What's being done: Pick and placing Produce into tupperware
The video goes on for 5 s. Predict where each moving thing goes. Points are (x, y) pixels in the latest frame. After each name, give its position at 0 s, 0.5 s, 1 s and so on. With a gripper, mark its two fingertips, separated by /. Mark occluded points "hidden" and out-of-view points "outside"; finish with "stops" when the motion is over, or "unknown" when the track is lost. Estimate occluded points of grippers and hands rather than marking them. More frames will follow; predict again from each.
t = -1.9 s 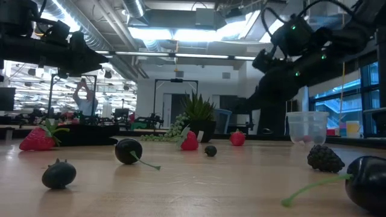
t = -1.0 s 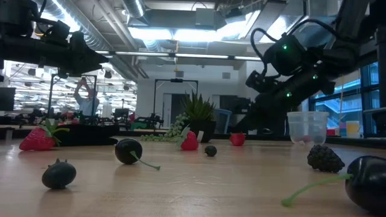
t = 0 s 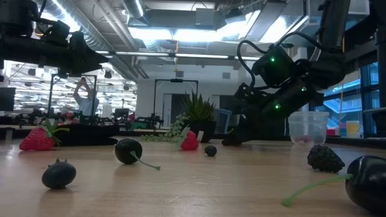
red strawberry: (235, 138) (242, 109) (275, 94) (303, 106) (309, 126) (308, 137) stops
robot's right gripper: (227, 149)/(229, 148) (233, 114)/(236, 115) (270, 92)/(275, 93) (296, 112)/(303, 112) (299, 122)/(308, 121) (300, 123)/(307, 122) (288, 102)/(294, 102) (273, 75)/(273, 82) (284, 42)/(274, 54) (284, 82)/(266, 97) (327, 51)/(286, 80)

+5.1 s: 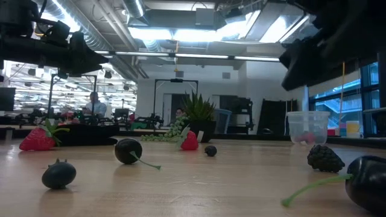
blackberry: (325, 159) (325, 159) (314, 156) (310, 139) (312, 114) (314, 88) (312, 90) (309, 110) (311, 126) (316, 133) (318, 134)
robot's right gripper: (331, 62)/(289, 88) (334, 168)/(296, 162) (322, 176)/(304, 171) (304, 158)/(293, 156) (274, 72)/(274, 75) (311, 73)/(316, 74) (305, 101)/(311, 101) (305, 117)/(310, 115) (307, 124)/(312, 122) stops

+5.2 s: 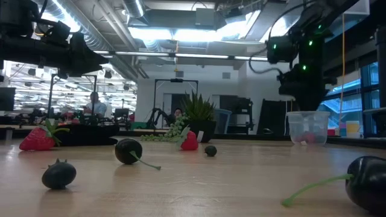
dark cherry with green stem: (369, 184) (369, 184) (369, 184) (369, 184) (369, 184) (376, 186) (376, 186) (373, 183) (371, 181) (362, 179) (322, 156)
robot's right gripper: (304, 116)/(311, 114) (259, 74)/(259, 81) (282, 17)/(263, 34) (298, 58)/(258, 75) outside/(320, 136) outside/(348, 191) outside/(343, 202) outside/(341, 201) outside/(333, 204) outside/(345, 207) (319, 171)/(292, 168)

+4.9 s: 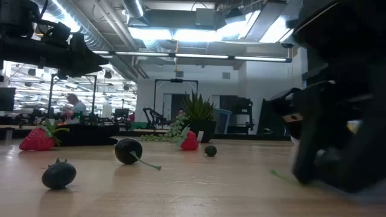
dark cherry with green stem: (329, 168) (293, 111) (285, 81) (306, 91) (310, 103) (310, 113) (308, 118) (308, 119) (308, 119) (308, 120) (310, 123)
robot's right gripper: (341, 186)/(303, 180) (256, 105)/(253, 107) (279, 85)/(284, 86) (299, 98)/(305, 97) (306, 107)/(312, 106) (307, 114)/(313, 112) (306, 118)/(311, 115) (305, 118)/(310, 115) (304, 118)/(310, 115) (304, 118)/(310, 115) (311, 127)/(317, 124)

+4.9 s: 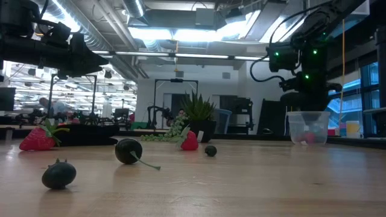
blackberry: (318, 134) (326, 137) (323, 137) (323, 137) (323, 137) (323, 137) (323, 137) hidden (323, 137) stops
dark cherry with green stem: (309, 122) (313, 127) (305, 131) (304, 133) (303, 134) (303, 134) (303, 134) hidden hidden (303, 134) (303, 134)
clear plastic container: (308, 128) (317, 128) (313, 128) stops
robot's right gripper: (308, 125)/(314, 122) (310, 129)/(317, 126) (304, 122)/(311, 119) (251, 92)/(256, 94) (231, 52)/(229, 58) (248, 56)/(242, 63) (214, 113)/(210, 112) (204, 145)/(201, 143) (204, 156)/(203, 155) (202, 132)/(201, 132) (242, 84)/(242, 86)

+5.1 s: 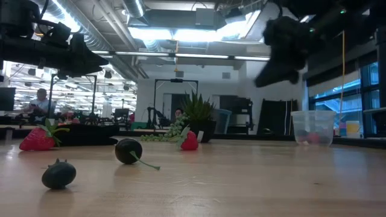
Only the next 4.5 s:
robot's left gripper: (102, 69)/(108, 64) (102, 69)/(108, 64) (102, 69)/(108, 64) (102, 69)/(108, 64) (102, 69)/(108, 64) (102, 69)/(108, 64) (102, 69)/(108, 63) (108, 45)/(99, 37) (117, 66)/(110, 62) (154, 71)/(150, 66)
robot's right gripper: (256, 84)/(257, 86) (298, 93)/(300, 94) (309, 110)/(312, 111) (312, 125)/(315, 125) (310, 126)/(314, 126) (284, 90)/(288, 91) (267, 51)/(266, 55) (280, 57)/(277, 62) (276, 60)/(274, 64) (272, 67)/(272, 71)

